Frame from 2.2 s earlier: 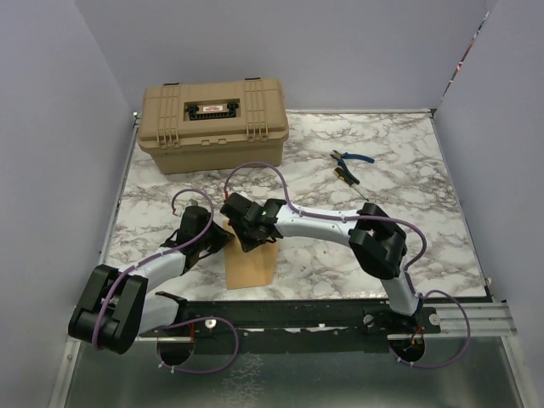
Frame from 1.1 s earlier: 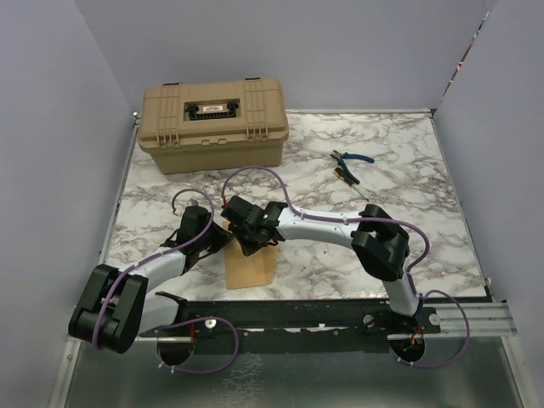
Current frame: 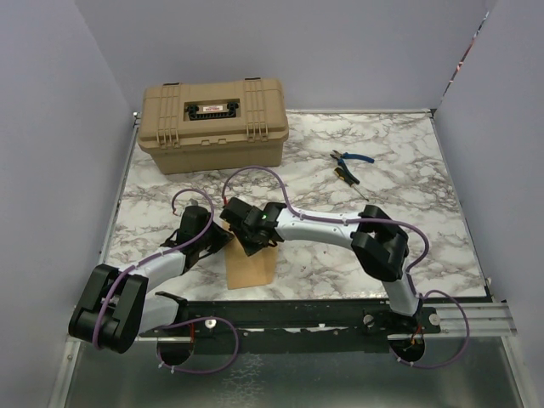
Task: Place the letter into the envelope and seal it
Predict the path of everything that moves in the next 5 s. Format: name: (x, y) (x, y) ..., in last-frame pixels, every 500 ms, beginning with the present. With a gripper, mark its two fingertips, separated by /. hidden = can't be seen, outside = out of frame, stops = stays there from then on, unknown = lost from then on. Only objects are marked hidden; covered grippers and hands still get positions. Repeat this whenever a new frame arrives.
brown envelope: (250, 254) (250, 254) (250, 254) (250, 254) (250, 254) (250, 254) (254, 244) stops
robot's left gripper: (232, 235)/(232, 235) (232, 235)/(232, 235) (232, 235)/(232, 235) (232, 235)/(232, 235) (232, 235)/(232, 235) (232, 235)/(232, 235) (232, 235)/(232, 235) (232, 233)/(232, 233) (231, 234)/(239, 227) (224, 232)/(241, 220) (218, 233)/(238, 221)
robot's right gripper: (249, 250)/(253, 247) (245, 240)/(249, 237) (247, 256)/(250, 253) (246, 245)/(250, 242) (244, 248)/(248, 245) (248, 250)/(252, 248) (247, 234)/(251, 231) (243, 221)/(247, 219) (293, 203)/(296, 203) (275, 185)/(278, 187) (267, 180)/(270, 183)

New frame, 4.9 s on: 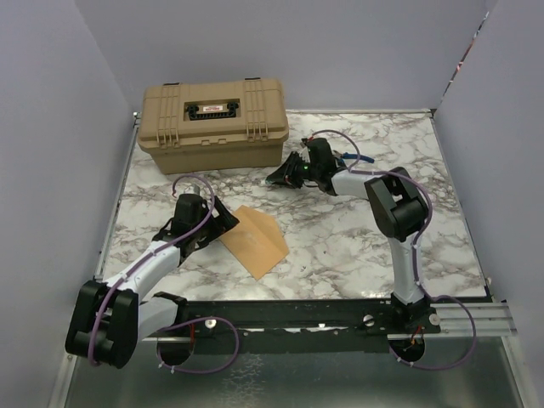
green and white glue stick: (272, 182) (275, 185) (275, 195) (272, 196) (274, 195) (274, 194) hidden hidden hidden hidden (274, 194)
robot's left gripper: (218, 232)/(238, 220) (219, 231)/(238, 219) (229, 225)/(240, 218) (236, 231)/(236, 231) (239, 228)/(239, 228) (239, 227)/(239, 227) (242, 213)/(242, 213) (246, 222)/(246, 222) (249, 221)/(249, 221) (247, 222)/(247, 222) (245, 224)/(245, 224)
robot's right gripper: (268, 180)/(271, 182) (267, 182)/(277, 189) (288, 195)/(295, 198) (280, 216)/(281, 217) (266, 224)/(267, 225) (258, 233)/(258, 233) (256, 235)/(257, 234) (257, 232)/(258, 232) (255, 224)/(259, 221) (250, 225)/(255, 222) (247, 228)/(251, 224)

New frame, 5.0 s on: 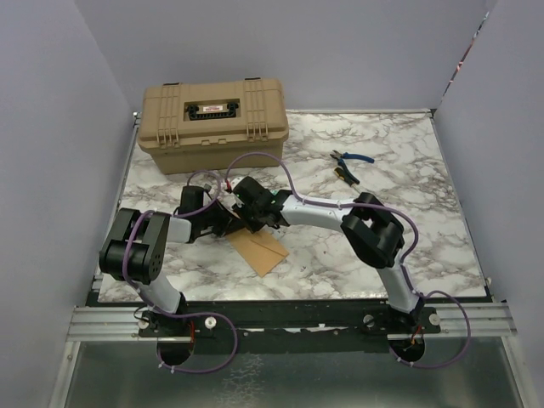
robot's right gripper: (247, 228)/(251, 225) (249, 234)/(253, 230) (251, 238)/(255, 233) (256, 241)/(259, 237) (266, 243)/(267, 242) (258, 233)/(260, 231) (248, 228)/(249, 228) (249, 231)/(249, 230) (251, 235)/(251, 235) (252, 237)/(252, 236) (256, 240)/(256, 240)

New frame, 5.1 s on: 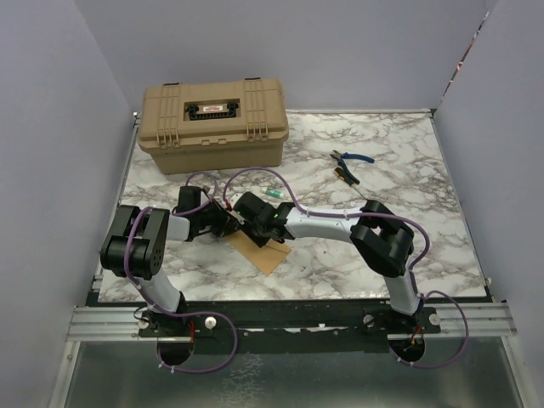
green and white glue stick: (274, 194) (274, 194) (274, 194) (274, 194) (274, 194) (274, 193) (274, 192) (272, 189) (254, 158) (244, 149) (241, 153)
robot's left gripper: (245, 225)/(245, 225) (245, 225)/(245, 225) (243, 222)/(243, 222) (218, 195)/(229, 186) (188, 202)/(210, 186) (189, 205)/(211, 189) (189, 203)/(211, 187) (202, 195)/(223, 183) (230, 168)/(243, 165) (240, 153)/(246, 155) (243, 150)/(245, 151)
robot's right gripper: (256, 240)/(256, 239) (265, 243)/(265, 243) (281, 243)/(282, 242) (279, 203)/(287, 200) (286, 197)/(303, 189) (277, 196)/(286, 186) (279, 197)/(282, 193) (278, 196)/(280, 193) (258, 163)/(260, 161) (250, 160)/(251, 159) (249, 166)/(250, 164)

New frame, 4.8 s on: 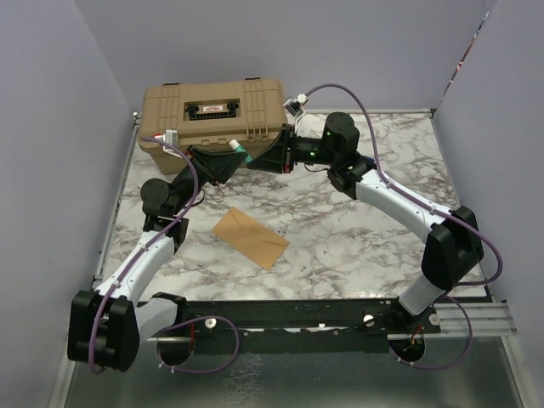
green and white glue stick: (241, 152) (241, 153) (241, 151) (238, 149) (232, 149) (230, 150) (242, 156) (269, 153) (268, 157) (253, 154) (248, 151)
robot's left gripper: (242, 150)/(246, 152) (244, 150)/(245, 150) (242, 146)/(242, 146) (239, 143)/(239, 143) (233, 143)/(233, 142) (232, 146)/(232, 144) (243, 151)/(245, 150) (271, 150)/(272, 151) (270, 152)/(271, 154) (259, 144)/(260, 144) (246, 147)/(248, 146)
robot's right gripper: (249, 164)/(250, 163) (249, 167)/(249, 165) (249, 167)/(250, 164) (247, 161)/(247, 160) (242, 155)/(244, 153) (243, 155)/(245, 152) (270, 151)/(287, 141) (269, 170)/(270, 166) (269, 175)/(268, 172) (261, 160)/(262, 159) (253, 158)/(256, 155)

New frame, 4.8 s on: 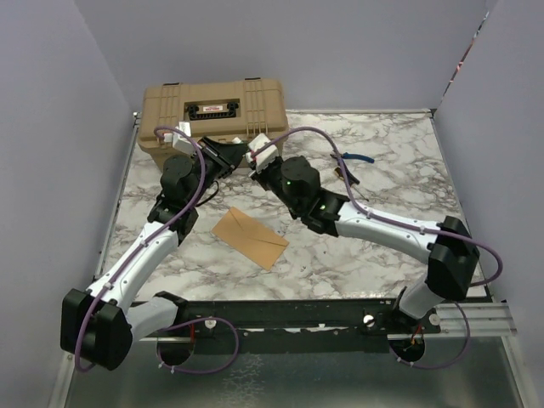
green and white glue stick: (245, 151) (254, 151) (260, 153) (265, 156) (264, 155) (249, 145) (249, 145) (265, 145) (271, 147) (271, 149) (270, 144)
robot's left gripper: (246, 146)/(248, 145) (253, 147)/(256, 146) (270, 152)/(271, 153) (272, 154)/(273, 156) (271, 153)/(272, 155) (250, 139)/(252, 139) (249, 136)/(251, 136) (268, 141)/(270, 143) (274, 142)/(275, 145) (275, 145)/(276, 147) (273, 140)/(275, 144)
robot's right gripper: (254, 156)/(256, 155) (251, 167)/(269, 150) (271, 183)/(273, 176) (271, 180)/(269, 175) (268, 173)/(267, 173) (251, 153)/(252, 151) (247, 156)/(265, 143) (268, 179)/(273, 165) (267, 176)/(268, 166) (266, 166)/(266, 164) (263, 160)/(263, 157)

